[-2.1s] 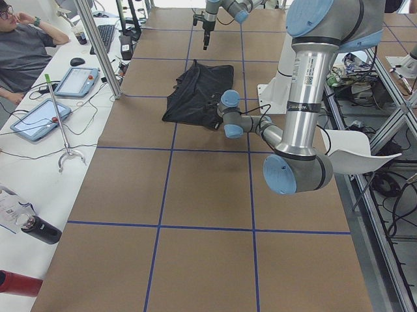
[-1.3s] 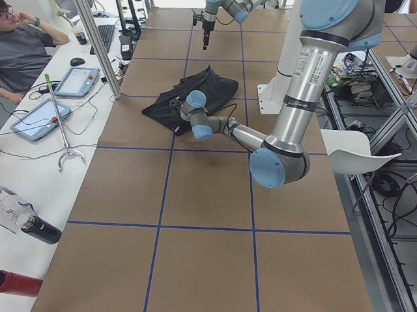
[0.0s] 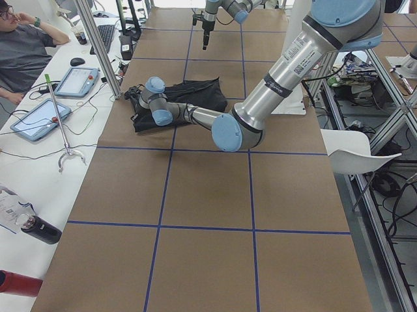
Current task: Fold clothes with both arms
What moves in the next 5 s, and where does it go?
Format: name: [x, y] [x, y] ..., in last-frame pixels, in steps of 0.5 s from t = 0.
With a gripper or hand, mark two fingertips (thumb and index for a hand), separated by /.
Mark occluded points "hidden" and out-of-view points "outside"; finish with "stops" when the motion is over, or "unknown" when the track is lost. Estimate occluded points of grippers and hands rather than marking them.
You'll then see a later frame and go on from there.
black shirt: [178, 104] [178, 104] [177, 104] [177, 104] [177, 104] [177, 104] [177, 104] [180, 102] [186, 98] [191, 94] [194, 94]
human hand on the left: [23, 96]/[20, 103] [23, 96]/[20, 103] [23, 96]/[20, 103] [23, 96]/[20, 103] [23, 96]/[20, 103] [23, 96]/[20, 103] [23, 96]/[20, 103] [23, 95]/[20, 103] [23, 95]/[20, 102] [23, 95]/[20, 102] [28, 80]/[28, 86]
robot's left gripper: [136, 121]/[137, 121] [140, 120]/[150, 110] [142, 116]/[155, 106] [140, 117]/[152, 107] stops
robot's right gripper: [205, 48]/[205, 41] [200, 58]/[201, 51] [194, 72]/[197, 64] [190, 79]/[192, 73] [188, 81]/[190, 78] [188, 82]/[189, 79] [187, 82]/[188, 81] [193, 79]/[193, 79] [210, 75]/[210, 75] stops

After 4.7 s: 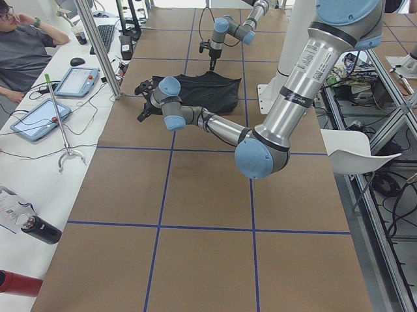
human hand on the left: [23, 95]/[20, 102] [32, 71]/[34, 76] [41, 59]/[46, 62] [52, 55]/[56, 59] [62, 51]/[66, 56] stops
human hand on the right: [17, 22]/[14, 16] [22, 17]/[19, 12] [30, 22]/[27, 19] [40, 34]/[37, 34] [50, 46]/[47, 49] [52, 49]/[49, 53] stops
robot's left gripper: [141, 119]/[153, 109] [142, 120]/[154, 109] [144, 122]/[156, 112] [146, 126]/[157, 115] stops
robot's right gripper: [211, 72]/[211, 72] [210, 72]/[210, 71] [210, 72]/[211, 66] [223, 81]/[223, 70] [221, 86]/[219, 75] [220, 85]/[218, 74] [219, 86]/[217, 74] [218, 84]/[217, 77] [218, 82]/[217, 80] stops

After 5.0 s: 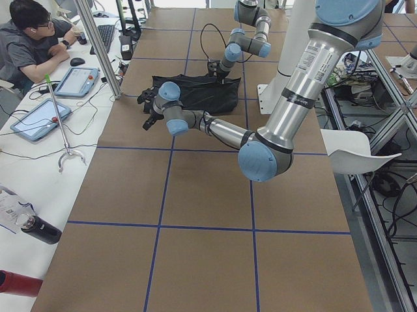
robot's left gripper: [147, 128]/[158, 117] [147, 128]/[158, 117] [147, 128]/[158, 117] [148, 127]/[158, 116] [148, 127]/[159, 116] [150, 126]/[160, 114] [175, 111]/[181, 97] [208, 108]/[211, 94] [227, 112]/[228, 98] [232, 113]/[232, 103] [232, 112]/[232, 104]
robot's right gripper: [217, 82]/[217, 81] [216, 80]/[216, 80] [216, 73]/[216, 72] [218, 72]/[218, 72] [220, 76]/[220, 69] [214, 70]/[214, 59] [216, 63]/[216, 54] [220, 60]/[218, 52] stops

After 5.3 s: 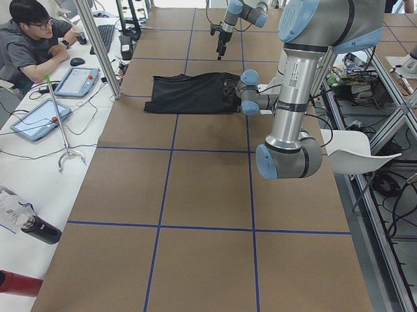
robot's left gripper: [233, 111]/[233, 105] [236, 111]/[236, 106] [238, 107]/[238, 107] stops
robot's right gripper: [219, 59]/[218, 52] [219, 59]/[218, 52] [218, 60]/[218, 53] [215, 69]/[218, 62] [215, 76]/[220, 70] [219, 81]/[224, 76] [222, 82]/[227, 77] [223, 83]/[227, 78] [223, 84]/[227, 79] [224, 83]/[225, 81] [224, 81]/[224, 81]

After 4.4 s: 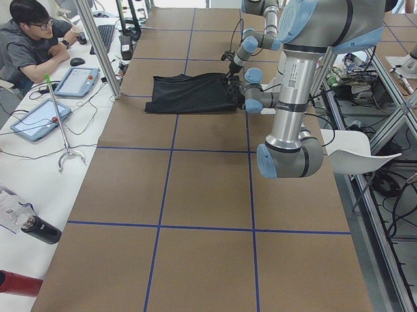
black shirt: [194, 94] [198, 92] [201, 91] [205, 90] [203, 92] [200, 94] [198, 95] [196, 94] [193, 94] [191, 94] [189, 94]
robot's left gripper: [238, 106]/[238, 105] [238, 105]/[238, 105] [237, 98]/[237, 97] [241, 80]/[241, 79] [241, 76]/[241, 76] [227, 82]/[227, 82] [212, 84]/[212, 84] [198, 88]/[198, 88] [185, 95]/[185, 94] [179, 103]/[179, 102] [176, 103]/[177, 101]
robot's right gripper: [223, 84]/[226, 81] [224, 82]/[224, 82] [223, 77]/[224, 77] [233, 68]/[233, 68] [235, 61]/[235, 61] [226, 63]/[226, 62] [215, 63]/[216, 63] [205, 65]/[205, 64] [190, 71]/[190, 70] [182, 74]/[183, 74] [180, 75]/[181, 74]

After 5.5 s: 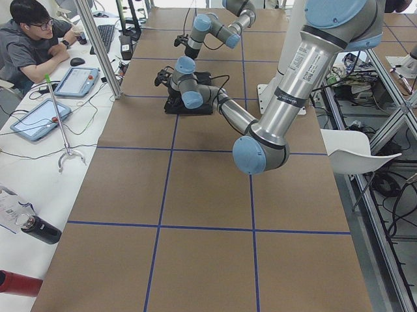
robot's left gripper: [168, 108]/[175, 96] [162, 114]/[171, 103] [162, 114]/[171, 103] [161, 114]/[170, 102] [161, 113]/[170, 101] [162, 114]/[170, 102] [163, 113]/[172, 102] [155, 133]/[169, 122] [150, 187]/[166, 173] [170, 231]/[183, 210] [184, 231]/[194, 208]
robot's right gripper: [181, 73]/[187, 67] [196, 85]/[198, 81] [193, 90]/[193, 90] [171, 86]/[171, 86] [150, 72]/[150, 72] [156, 68]/[156, 68] [173, 53]/[175, 46] [188, 28]/[187, 19] [205, 8]/[203, 1] [217, 6]/outside [218, 7]/outside

